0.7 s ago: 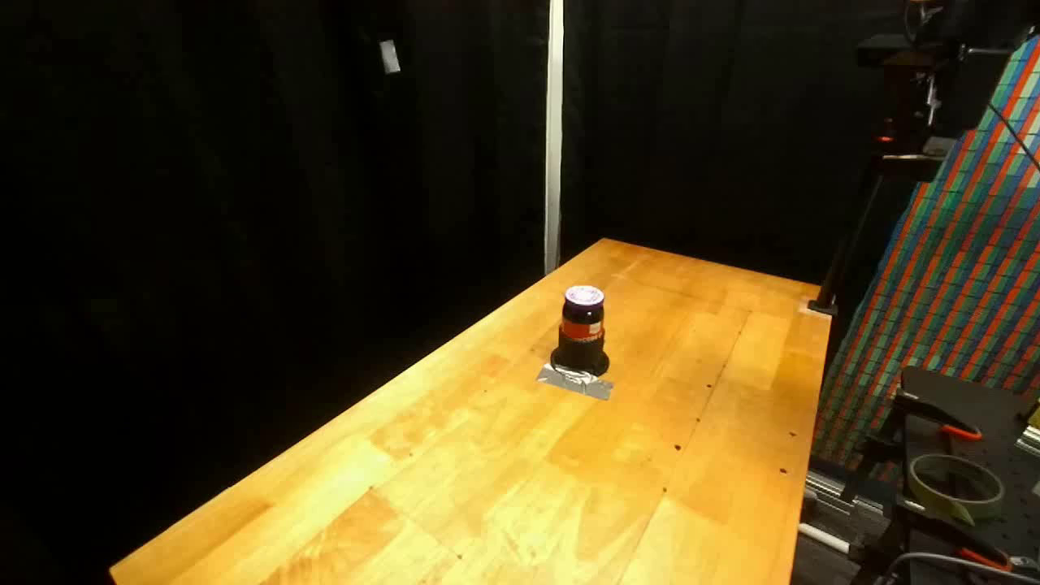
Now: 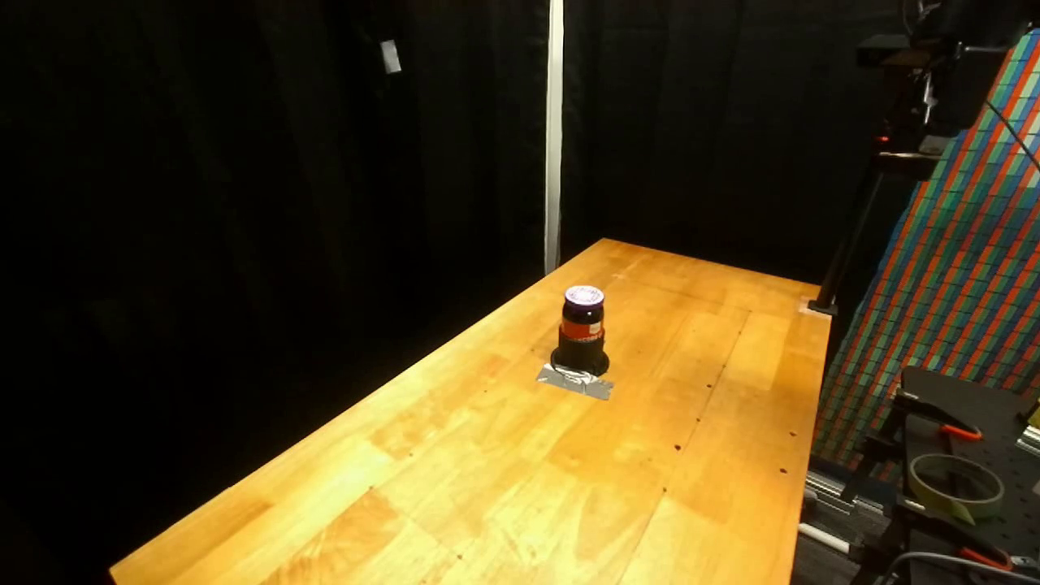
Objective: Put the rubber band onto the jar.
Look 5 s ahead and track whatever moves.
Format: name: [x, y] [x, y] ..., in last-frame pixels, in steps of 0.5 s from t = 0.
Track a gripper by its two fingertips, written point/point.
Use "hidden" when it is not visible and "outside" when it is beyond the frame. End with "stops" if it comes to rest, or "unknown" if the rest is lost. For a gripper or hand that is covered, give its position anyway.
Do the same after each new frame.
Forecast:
thin rubber band: hidden hidden [632, 262] [605, 275] [579, 289] [572, 301] [569, 303] [578, 307] [591, 310] stops
gripper: [883, 171]/[907, 179] [783, 197]/[789, 221] [637, 243]/[622, 267] [595, 261]/[577, 287] [584, 277]/[564, 302] [583, 295]/[561, 317] [581, 294]/[558, 315] [584, 301]/[562, 323] [612, 305]/[593, 325] [624, 327]/[612, 338] [614, 320]/[612, 322]

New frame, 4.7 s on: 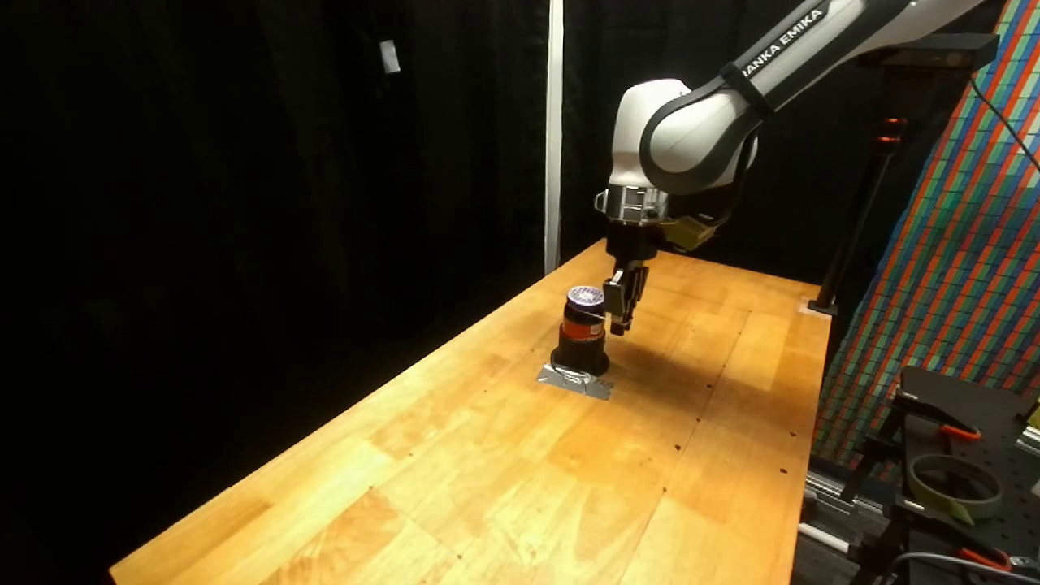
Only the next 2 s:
gripper: [624, 328]/[617, 335] [610, 314]/[609, 315] [609, 308]/[607, 310] stops

